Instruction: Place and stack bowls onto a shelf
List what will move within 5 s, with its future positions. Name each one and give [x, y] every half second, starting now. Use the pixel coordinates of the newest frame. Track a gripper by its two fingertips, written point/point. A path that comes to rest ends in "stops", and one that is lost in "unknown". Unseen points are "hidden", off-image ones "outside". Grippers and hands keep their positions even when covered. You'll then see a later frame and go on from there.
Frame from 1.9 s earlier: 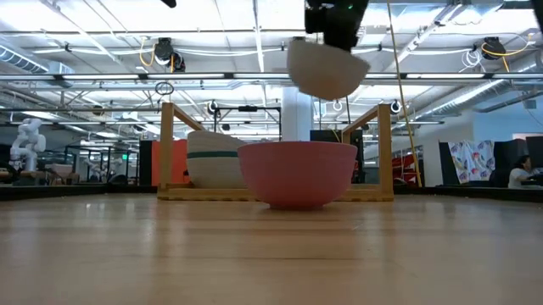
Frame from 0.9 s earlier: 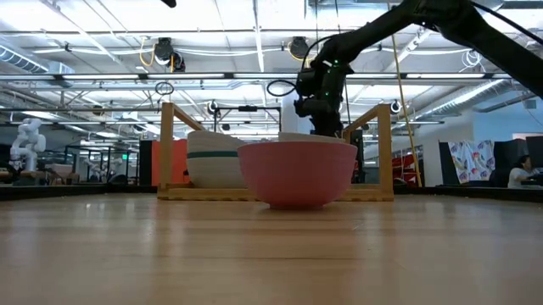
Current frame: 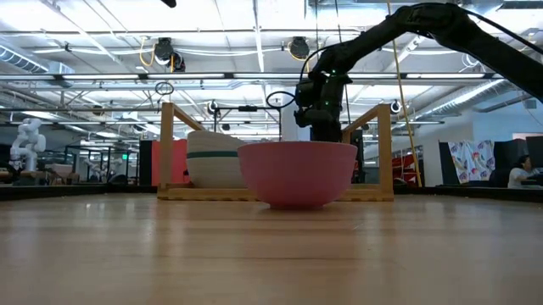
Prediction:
pink bowl: [297, 175] [297, 175] [297, 175] [297, 175] [297, 175] [297, 175] [301, 165] [305, 128] [312, 102] [313, 129] [313, 151]
robot's right gripper: [324, 164]/[326, 166] [319, 120]/[321, 123] [351, 72]/[343, 77] [358, 115]/[345, 114] [349, 131]/[332, 130] [360, 165]/[339, 163] [335, 185]/[334, 185] [302, 76]/[302, 76] [318, 108]/[318, 108] [325, 153]/[325, 153] [324, 162]/[324, 162]

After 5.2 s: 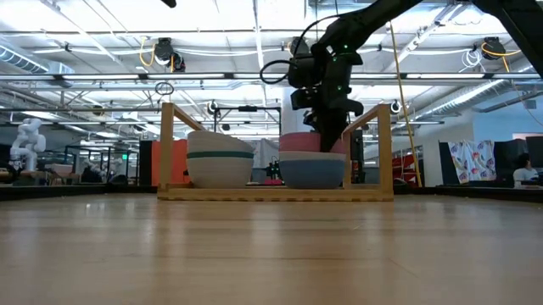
robot's left gripper: [174, 9]/[174, 8] [174, 9]/[174, 8] [167, 11]/[167, 11] outside outside [101, 1]/outside outside outside outside outside [101, 12]/[101, 12]
robot's right gripper: [325, 162]/[324, 162] [323, 149]/[319, 149] [324, 109]/[319, 110] [327, 57]/[324, 57] [335, 41]/[334, 40] [343, 26]/[342, 25] [349, 16]/[348, 15] [350, 15]/[349, 14] [350, 15]/[349, 14] [350, 15]/[349, 14] [354, 9]/[353, 8]

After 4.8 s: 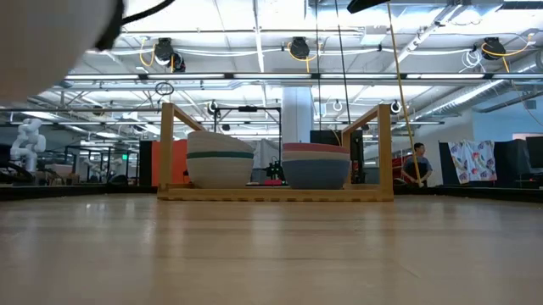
white bowl: [24, 30] [229, 4] [237, 46] [244, 87] [233, 124] [226, 132] [225, 141] [224, 144] [224, 145] stops
robot's left gripper: outside [204, 25]/[205, 25] [224, 50]/[224, 50] [227, 93]/[227, 93] [218, 126]/[218, 126] [211, 127]/[211, 127] [214, 130]/[217, 130] [221, 112]/[224, 112] [234, 111]/[235, 111] [232, 135]/[232, 135] [245, 106]/[245, 106]
robot's right gripper: [350, 14]/[350, 13] outside outside stops

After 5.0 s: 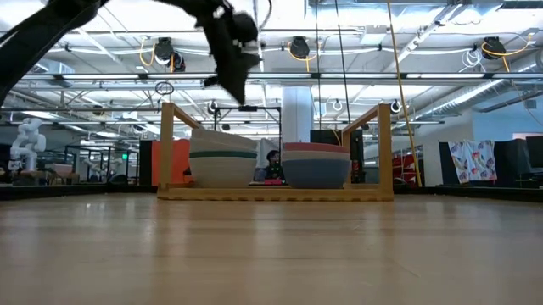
robot's left gripper: [245, 106]/[245, 106] [250, 14]/[250, 14] outside outside outside outside outside outside outside outside outside
robot's right gripper: outside outside outside outside/[505, 8] outside outside outside outside outside [420, 60]/[420, 60] [342, 71]/[342, 71]

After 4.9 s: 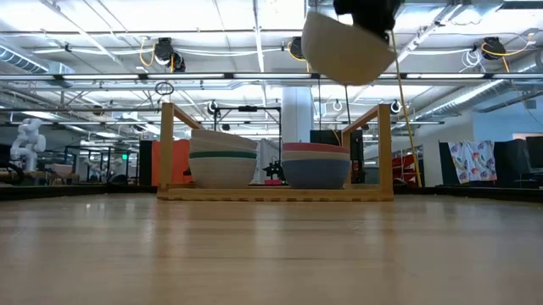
white bowl: [347, 49] [338, 80] [328, 112] [321, 134] [319, 144] [316, 153] stops
robot's right gripper: [349, 67]/[349, 67] [322, 100]/[322, 100] [325, 134]/[325, 134] [329, 144]/[329, 144] [326, 143]/[328, 144] [324, 116]/[327, 116] [319, 105]/[320, 105] [339, 43]/[339, 43] outside outside outside

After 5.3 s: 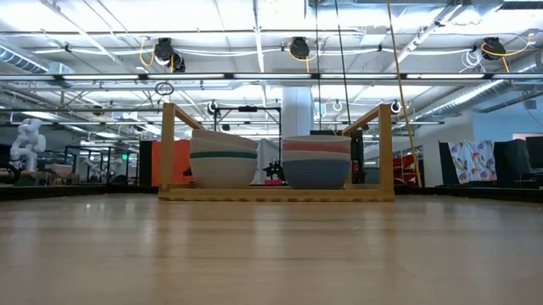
robot's left gripper: outside outside outside outside outside outside outside outside outside [102, 4]/[101, 3] [122, 33]/[122, 33]
robot's right gripper: outside outside outside outside outside outside outside outside [420, 35]/[420, 35] [415, 54]/[415, 54] [413, 67]/[413, 67]

